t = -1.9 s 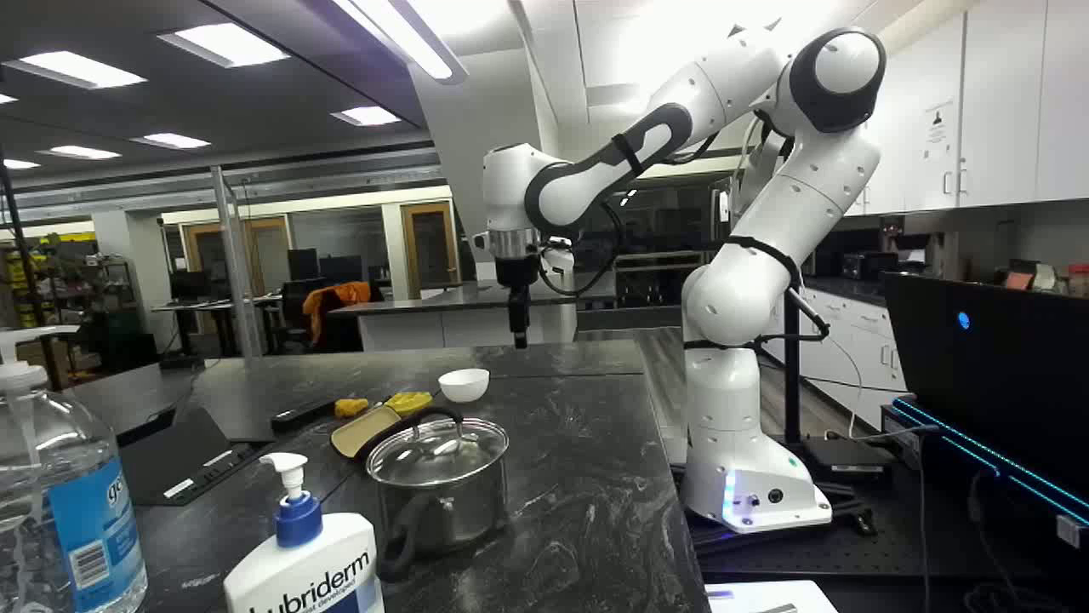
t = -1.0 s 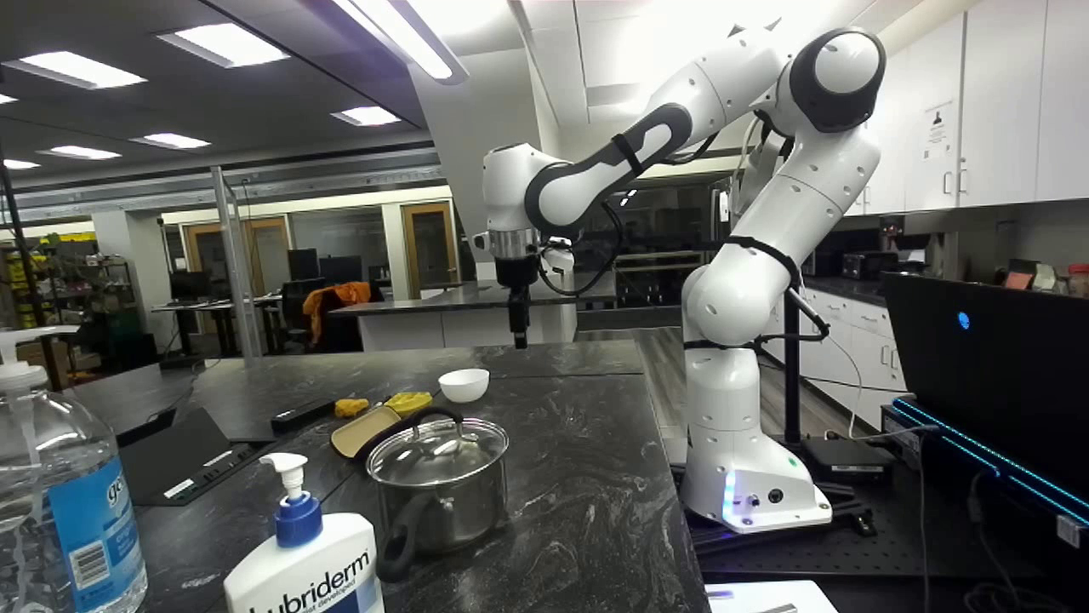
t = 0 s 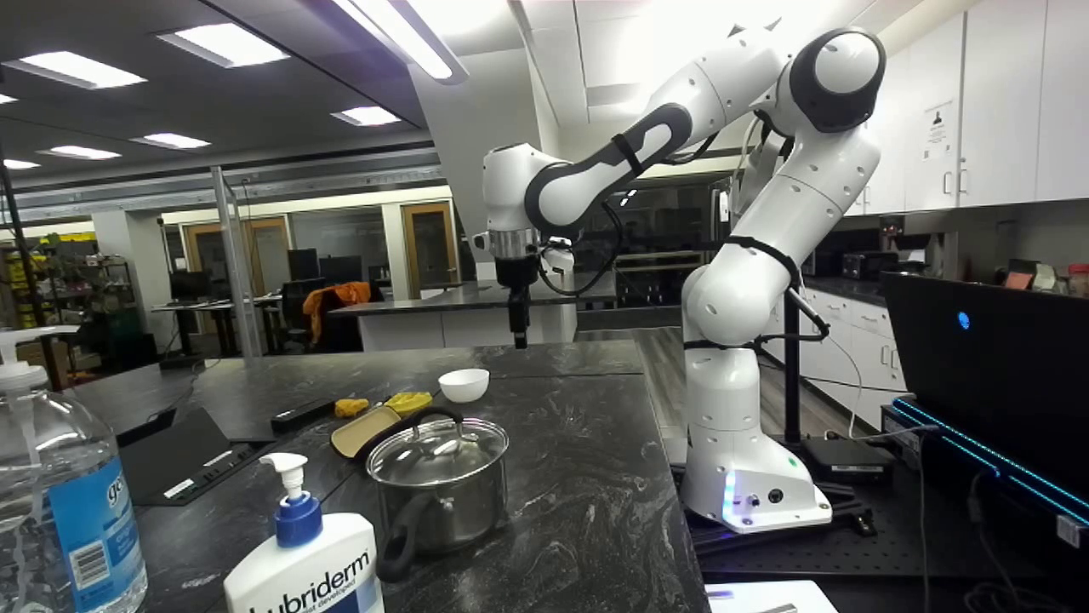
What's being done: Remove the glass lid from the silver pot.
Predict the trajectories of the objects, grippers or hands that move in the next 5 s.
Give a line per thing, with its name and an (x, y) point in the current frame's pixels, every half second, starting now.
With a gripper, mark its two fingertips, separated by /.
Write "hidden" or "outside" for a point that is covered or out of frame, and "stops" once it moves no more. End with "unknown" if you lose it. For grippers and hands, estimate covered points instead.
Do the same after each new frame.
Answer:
gripper: (522, 327)/(520, 347) (522, 327)/(520, 347) (522, 327)/(520, 347) (522, 327)/(520, 347) (522, 327)/(520, 347) (522, 327)/(520, 347) (521, 327)/(519, 347) (510, 326)/(511, 347) (494, 328)/(500, 348) (477, 339)/(487, 359) (458, 351)/(471, 370)

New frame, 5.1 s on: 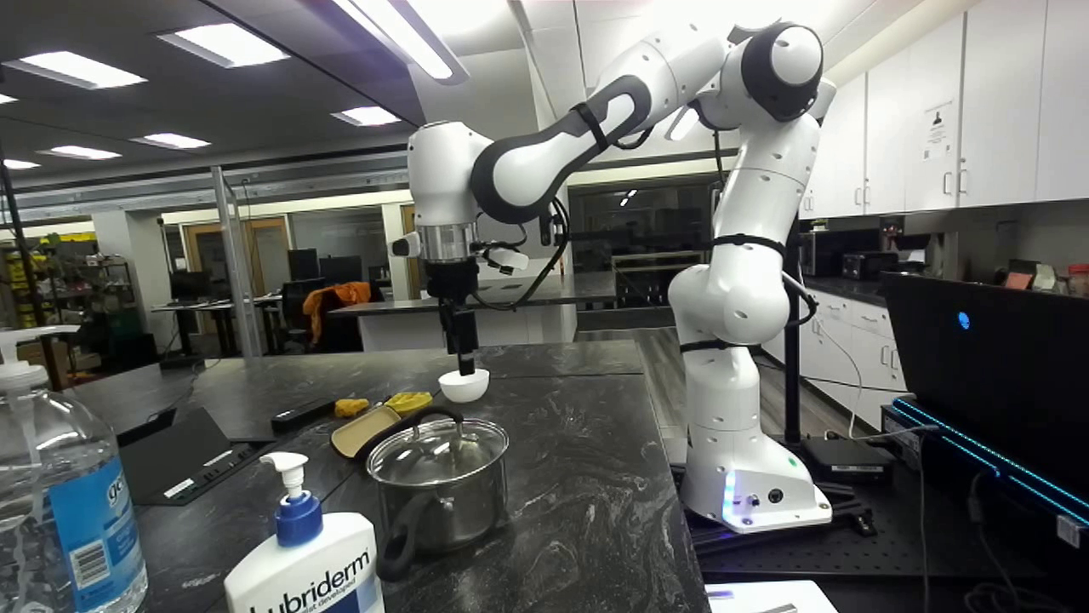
gripper: (453, 354)/(466, 373) (433, 362)/(446, 381) (416, 372)/(432, 391) (403, 381)/(419, 402) (398, 393)/(407, 416) (403, 400)/(400, 427) (414, 400)/(402, 429) (423, 398)/(412, 427) (438, 401)/(427, 429) (448, 416)/(445, 430) (448, 423)/(447, 428)

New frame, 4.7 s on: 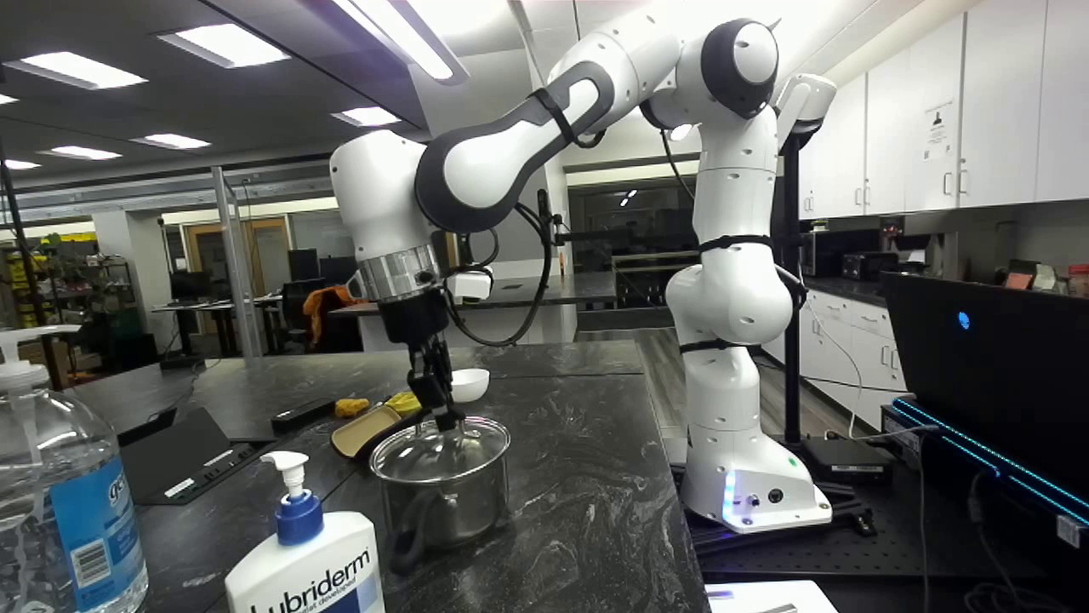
glass lid with black handle: (441, 446) (441, 445) (441, 445) (435, 431) (424, 412) (417, 395) (419, 385) (425, 381) (433, 383) (444, 392) (449, 397)
gripper: (448, 421)/(446, 429) (448, 423)/(447, 428) (448, 422)/(447, 427) (442, 409)/(441, 413) (432, 387)/(431, 392) (425, 371)/(422, 374) (428, 363)/(425, 366) (432, 361)/(429, 364) (440, 364)/(436, 367) (452, 374)/(448, 377) (456, 378)/(453, 381)

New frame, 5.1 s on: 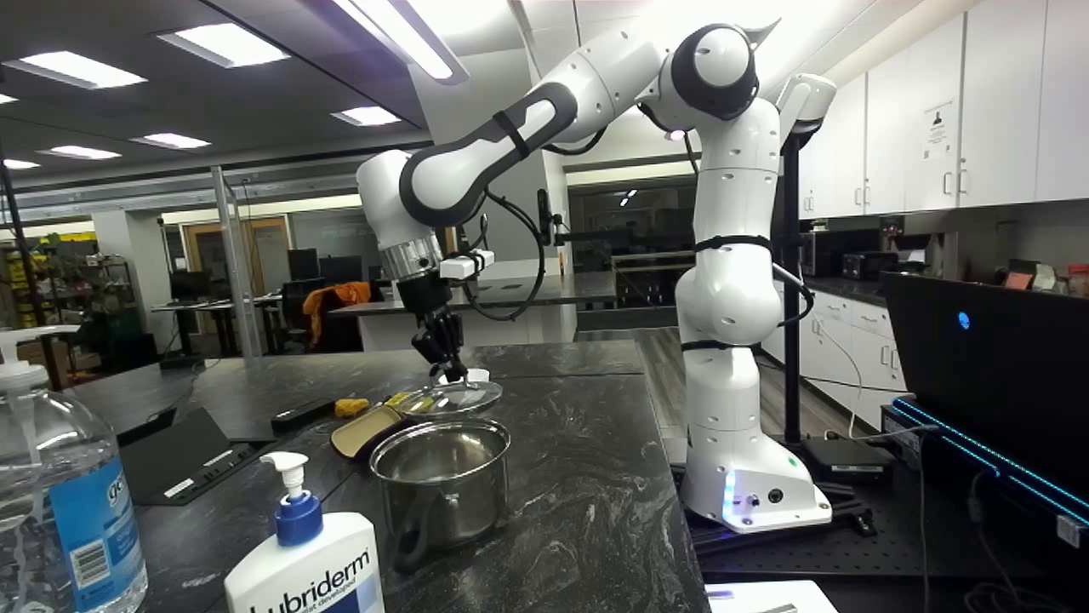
glass lid with black handle: (449, 397) (459, 397) (482, 410) (494, 418) (485, 430) (475, 442) stops
gripper: (457, 378)/(453, 381) (464, 377)/(461, 380) (484, 394)/(482, 397) (494, 402)/(492, 406) (482, 414)/(479, 418) (482, 414)/(474, 425) (484, 411)/(473, 427) (486, 382)/(469, 405) (468, 342)/(452, 360) (449, 322)/(429, 337) (443, 315)/(422, 329)

